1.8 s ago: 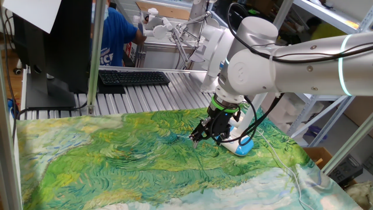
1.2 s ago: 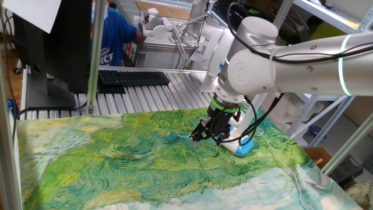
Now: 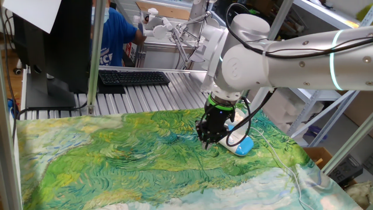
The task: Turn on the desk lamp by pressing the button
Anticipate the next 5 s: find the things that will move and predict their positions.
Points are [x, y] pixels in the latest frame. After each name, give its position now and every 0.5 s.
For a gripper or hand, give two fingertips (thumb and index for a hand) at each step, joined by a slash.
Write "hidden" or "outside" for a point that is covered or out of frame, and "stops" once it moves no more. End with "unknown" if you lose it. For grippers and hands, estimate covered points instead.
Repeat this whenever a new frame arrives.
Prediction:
gloved human hand: [146, 20]/[149, 17] [147, 20]/[150, 17] [147, 20]/[150, 17] [148, 17]/[152, 16] [151, 11]/[157, 16] [154, 10]/[161, 15] [156, 10]/[162, 14] [152, 6]/[158, 10] [146, 3]/[152, 6] [144, 7]/[151, 12] [144, 9]/[151, 14]
gripper: [204, 149]/[205, 149] [205, 148]/[205, 148] [206, 146]/[206, 146] [209, 139]/[209, 139] [222, 130]/[222, 130] [224, 127]/[224, 127] [223, 125]/[223, 125] stops

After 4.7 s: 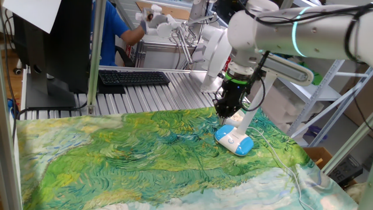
gloved human hand: [145, 10]/[152, 16] [144, 9]/[150, 13] [145, 9]/[151, 15] [147, 12]/[153, 17] [148, 14]/[155, 19] [150, 17]/[157, 21] [151, 19]/[158, 23] [151, 20]/[158, 25] [151, 21]/[158, 26] [151, 20]/[158, 24] [150, 15]/[156, 19]
gripper: [221, 124]/[221, 124] [221, 125]/[221, 125] [220, 123]/[220, 123] [220, 122]/[220, 122] [223, 122]/[223, 122] [225, 127]/[225, 127] [226, 128]/[226, 128] [226, 130]/[226, 130] stops

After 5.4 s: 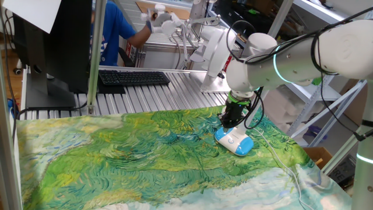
gloved human hand: [149, 10]/[156, 15] [150, 3]/[157, 6] [151, 1]/[157, 4] [151, 2]/[158, 4] [152, 3]/[159, 7] [153, 4]/[159, 8] stops
gripper: [225, 132]/[225, 132] [225, 132]/[225, 132] [225, 132]/[225, 132] [225, 130]/[225, 130] [228, 134]/[228, 134] [229, 137]/[229, 137] stops

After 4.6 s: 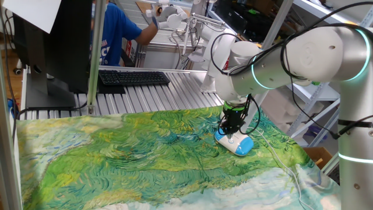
gloved human hand: [154, 5]/[160, 10] [154, 5]/[160, 10] [152, 4]/[159, 9] [143, 2]/[149, 4] [142, 2]/[149, 4] stops

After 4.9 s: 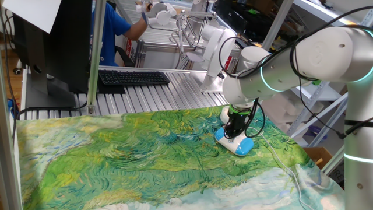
gripper: [232, 141]/[232, 141] [231, 141]/[231, 141] [231, 142]/[231, 142] [231, 141]/[231, 141] [237, 139]/[237, 139] [237, 138]/[237, 138] [238, 138]/[238, 138] [235, 138]/[239, 138] [233, 139]/[233, 139] stops

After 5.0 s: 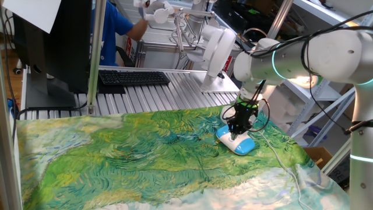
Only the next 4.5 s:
gloved human hand: [142, 1]/[149, 4] [147, 3]/[153, 6] [151, 5]/[157, 9] [150, 4]/[156, 9] [149, 4]/[155, 9] [147, 4]/[154, 9] [143, 4]/[149, 9] [140, 5]/[146, 9] stops
gripper: [233, 140]/[233, 140] [233, 140]/[233, 140] [234, 140]/[234, 140] [233, 140]/[233, 140] [233, 140]/[233, 140] [226, 141]/[226, 141] [219, 143]/[219, 143] [212, 146]/[212, 146] stops

